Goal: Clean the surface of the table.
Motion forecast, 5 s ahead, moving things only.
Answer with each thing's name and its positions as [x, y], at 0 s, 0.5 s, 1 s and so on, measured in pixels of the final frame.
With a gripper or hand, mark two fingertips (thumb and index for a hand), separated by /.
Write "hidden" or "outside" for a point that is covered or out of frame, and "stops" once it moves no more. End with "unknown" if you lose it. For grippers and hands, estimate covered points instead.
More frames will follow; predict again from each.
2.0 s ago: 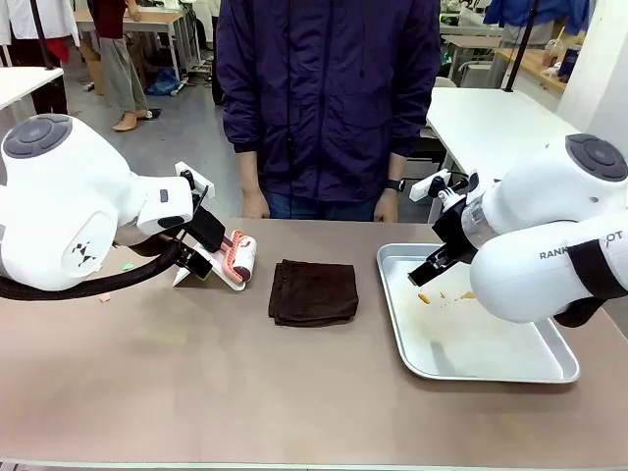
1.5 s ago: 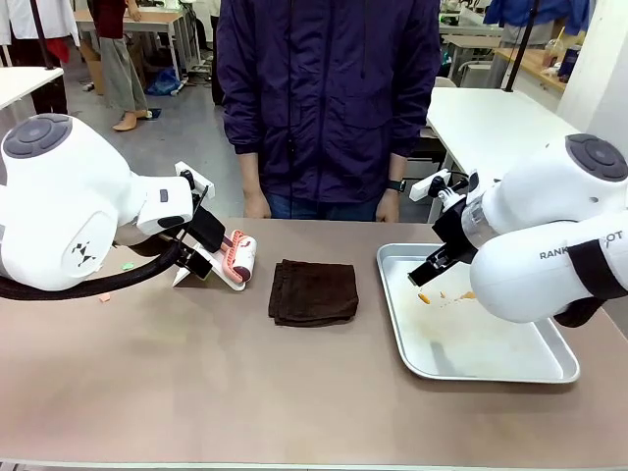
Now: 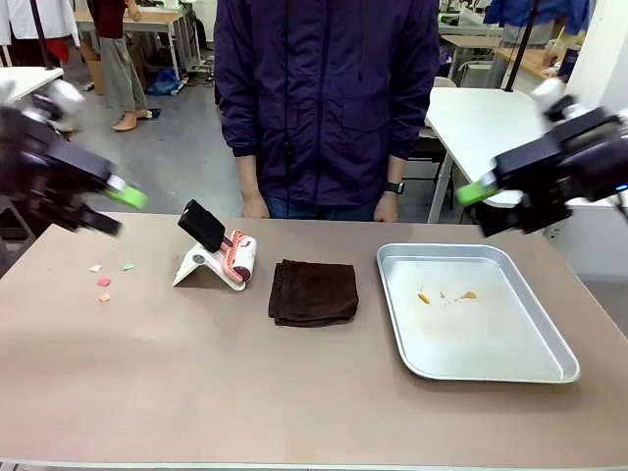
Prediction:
robot's left gripper: [146, 212]/[127, 235] outside outside outside outside [28, 166]/[40, 207] [157, 181]/[141, 210] [180, 208]/[152, 228] [178, 206]/[150, 228] [178, 207]/[150, 230] [198, 208]/[169, 230]
robot's right gripper: [477, 234]/[458, 203] [586, 209]/[586, 161] outside outside outside [581, 231]/[573, 187] [446, 240]/[416, 212] [374, 273]/[338, 256] [363, 283]/[328, 262] [362, 285]/[326, 264] [372, 285]/[335, 270]

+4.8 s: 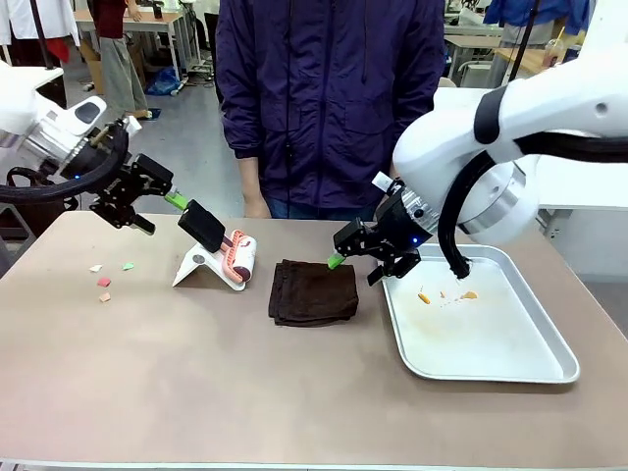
pink lint roller with black handle: [222, 243] [222, 243] [222, 243] [222, 243] [222, 243] [222, 243] [224, 242] [224, 237] [211, 207] [134, 202] [53, 241]
dark brown cloth: [313, 292] [313, 292] [313, 292] [313, 292] [313, 292] [312, 292] [310, 292] [309, 292] [323, 246] [385, 262] [466, 269]
robot's left gripper: [186, 209]/[158, 231] [207, 209]/[177, 231] [210, 218]/[179, 240] [210, 218]/[179, 240] [204, 230]/[197, 234] [202, 230]/[202, 231] [206, 227]/[200, 231] [207, 224]/[201, 228] [194, 197]/[189, 203] [102, 192]/[101, 200] outside
robot's right gripper: [368, 283]/[332, 265] [369, 286]/[331, 273] [357, 286]/[321, 272] [357, 288]/[321, 274] [346, 291]/[326, 283] [342, 292]/[326, 286] [334, 291]/[332, 290] [330, 285]/[328, 284] [323, 211]/[321, 208] [391, 229]/[392, 227] [482, 236]/[482, 233]

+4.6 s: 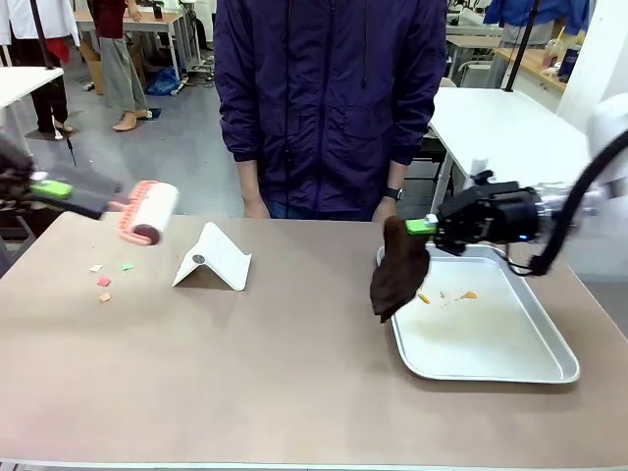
pink lint roller with black handle: [116, 202] [37, 250] [43, 254] [42, 255] [42, 256] [41, 257] [41, 257] [41, 257] [28, 256] [17, 262] [26, 272]
dark brown cloth: [399, 269] [483, 269] [516, 270] stops
hand on the left: [269, 229]/[261, 239] [269, 229]/[261, 239] [269, 229]/[261, 239] [272, 219]/[265, 229] [275, 210]/[269, 218] [244, 200]/[227, 210] [180, 193]/[139, 205] [182, 195]/[140, 208] [180, 197]/[140, 210] stops
robot's left gripper: [72, 195]/[72, 203] outside outside outside outside outside outside outside outside outside outside
robot's right gripper: [406, 233]/[406, 230] [501, 234]/[502, 231] [533, 240]/[535, 237] stops

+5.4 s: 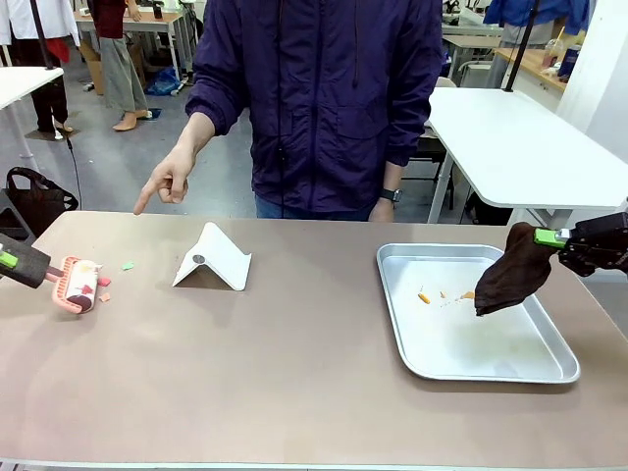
pink lint roller with black handle: [51, 274] [88, 274] [106, 269] [70, 222] [2, 201] hidden hidden hidden hidden hidden hidden
red paper scrap: [104, 282] hidden [136, 261] [97, 211] [1, 180] hidden hidden hidden hidden hidden hidden
peach paper scrap: [104, 297] hidden [129, 278] [108, 229] hidden hidden hidden hidden hidden hidden hidden
hand on the left: [176, 200]/[135, 214] [247, 189]/[254, 194] [241, 223]/[234, 234] [229, 236]/[222, 246] [234, 222]/[226, 232] [244, 220]/[236, 230] [255, 219]/[246, 229] [261, 218]/[252, 229] stops
hand on the right: [368, 230]/[375, 240] [359, 229]/[366, 239] [356, 226]/[363, 236] [362, 232]/[369, 242] [365, 218]/[373, 228] [367, 218]/[374, 228] [368, 219]/[376, 228] [369, 220]/[376, 229] [368, 222]/[375, 231] stops
robot's left gripper: [13, 265]/[6, 271] [51, 270]/[44, 276] [77, 263]/[70, 268] [22, 211]/[20, 219] outside outside stops

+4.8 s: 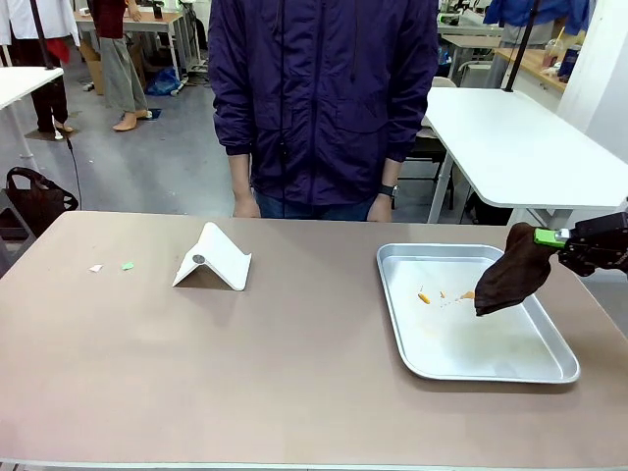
dark brown cloth: [514, 271] [514, 271] [514, 271] [509, 269] [523, 297] [502, 299] [460, 293] [425, 299] [429, 298] [443, 294] [450, 280]
robot's right gripper: [533, 240]/[534, 238] [533, 240]/[534, 238] [533, 240]/[534, 238] [520, 239]/[519, 237] [527, 270]/[524, 269] [495, 277]/[493, 276] [440, 273]/[439, 272] [398, 287]/[396, 287] [404, 298]/[403, 298] [430, 292]/[428, 292] [471, 287]/[469, 286]

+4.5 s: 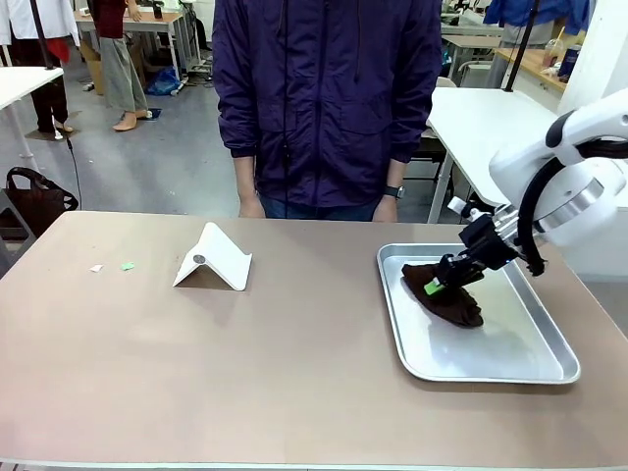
dark brown cloth: [443, 294] [450, 280] [457, 266] [469, 254] [501, 254] [521, 255] [521, 255] [521, 255] [471, 264] [409, 274] [347, 284]
robot's left gripper: outside outside outside outside outside outside outside outside outside outside [132, 200]/[128, 206]
robot's right gripper: [430, 292]/[428, 292] [471, 287]/[469, 286] [452, 248]/[451, 246] [485, 214]/[487, 211] [540, 214]/[542, 211] [541, 219]/[543, 216] [541, 219]/[544, 216] [541, 219]/[544, 216] [523, 216]/[525, 213] [402, 208]/[403, 206] [336, 249]/[335, 247]

